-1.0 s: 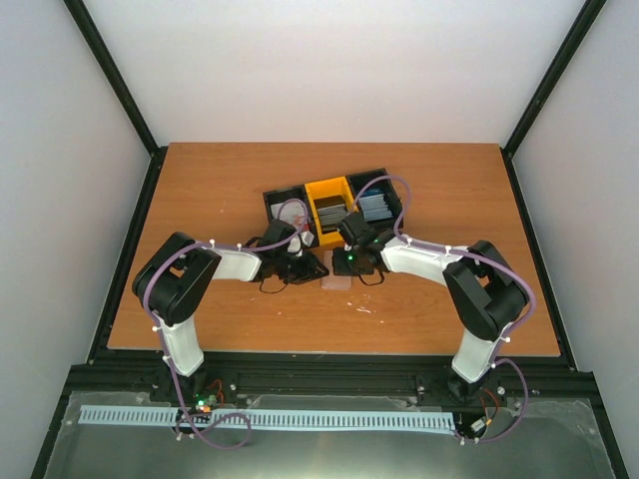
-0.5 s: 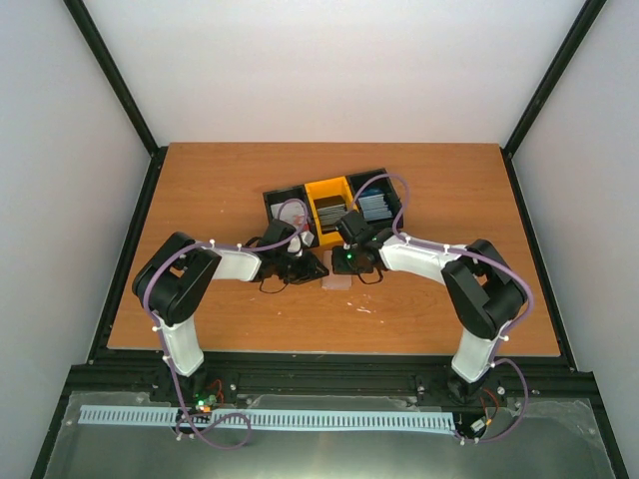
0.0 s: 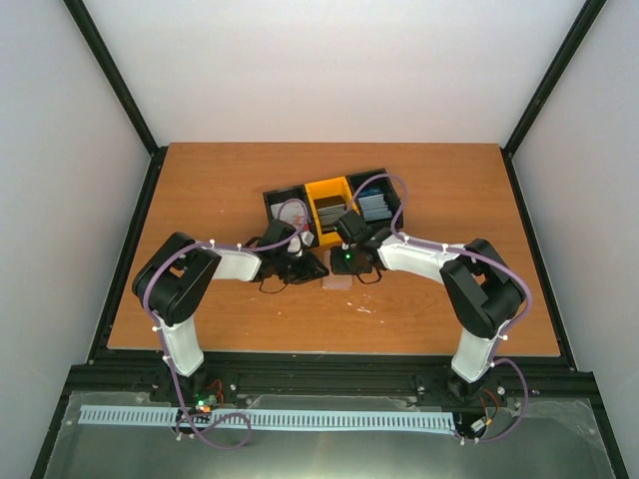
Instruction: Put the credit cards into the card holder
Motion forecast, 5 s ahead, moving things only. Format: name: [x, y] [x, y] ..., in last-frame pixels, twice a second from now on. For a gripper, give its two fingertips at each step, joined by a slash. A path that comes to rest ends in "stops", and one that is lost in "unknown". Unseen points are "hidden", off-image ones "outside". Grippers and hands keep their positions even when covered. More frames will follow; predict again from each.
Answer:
robot's left gripper: [321, 276]/[327, 274] [321, 276]/[327, 274] [321, 276]/[327, 274] [321, 276]/[327, 274] [321, 276]/[327, 274] [321, 276]/[327, 275] [321, 276]/[327, 274] [321, 276]/[327, 275] [315, 275]/[322, 273] [269, 248]/[292, 247] [213, 226]/[244, 227]
robot's right gripper: [336, 266]/[339, 266] [338, 265]/[341, 265] [336, 267]/[339, 267] [332, 265]/[337, 265] [341, 263]/[347, 263] [341, 264]/[345, 264] [342, 266]/[344, 266] [341, 266]/[343, 266] [338, 259]/[343, 259] [379, 261]/[395, 264] [438, 255]/[471, 264]

